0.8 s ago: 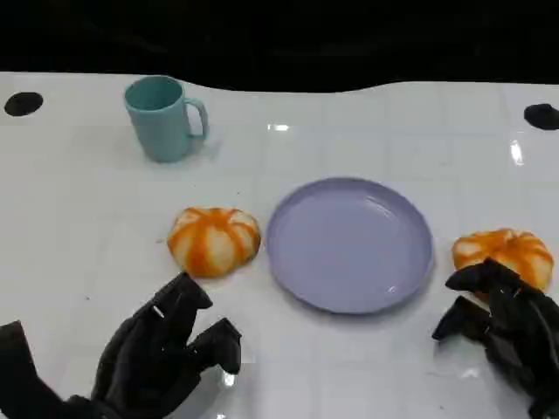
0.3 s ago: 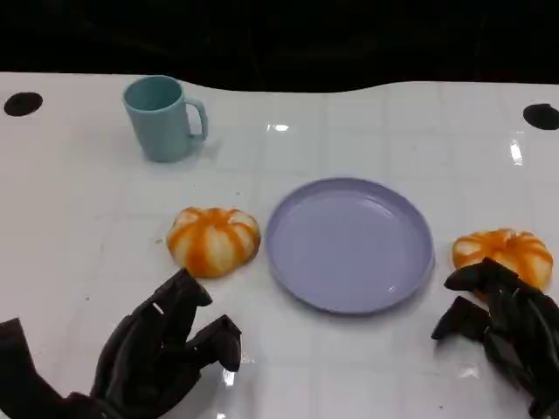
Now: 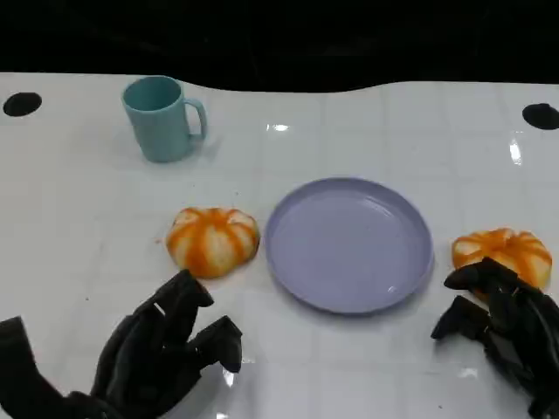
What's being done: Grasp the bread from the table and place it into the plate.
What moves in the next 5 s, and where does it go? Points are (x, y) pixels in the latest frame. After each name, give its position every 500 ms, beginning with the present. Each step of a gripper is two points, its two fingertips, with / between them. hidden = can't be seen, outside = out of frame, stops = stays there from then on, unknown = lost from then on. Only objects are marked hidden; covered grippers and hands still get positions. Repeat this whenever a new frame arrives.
orange striped bread roll: (213, 242) (213, 242) (213, 242) (213, 242) (213, 242) (213, 242) (213, 242) (216, 241) (218, 219) (220, 192) (250, 175)
left gripper: (197, 375)/(211, 303) (204, 333)/(251, 223) (247, 302)/(245, 210) (217, 270)/(249, 160) (214, 279)/(252, 175) (207, 279)/(247, 190) (205, 269)/(238, 203) (205, 265)/(237, 211) (209, 248)/(234, 194) (214, 228)/(231, 172) (246, 214)/(259, 155)

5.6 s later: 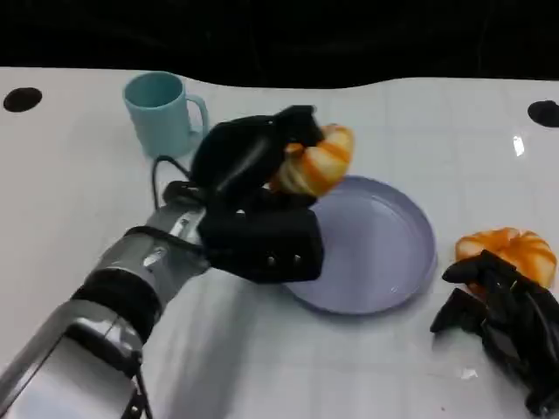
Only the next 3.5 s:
orange striped bread roll: (308, 163) (333, 186) (336, 215) (336, 247) (337, 260) stops
left gripper: (307, 201)/(318, 140) (328, 222)/(344, 163) (322, 242)/(350, 195) (307, 251)/(350, 181) (278, 248)/(328, 158) (239, 241)/(290, 137) (218, 290)/(250, 180) (213, 325)/(224, 233)

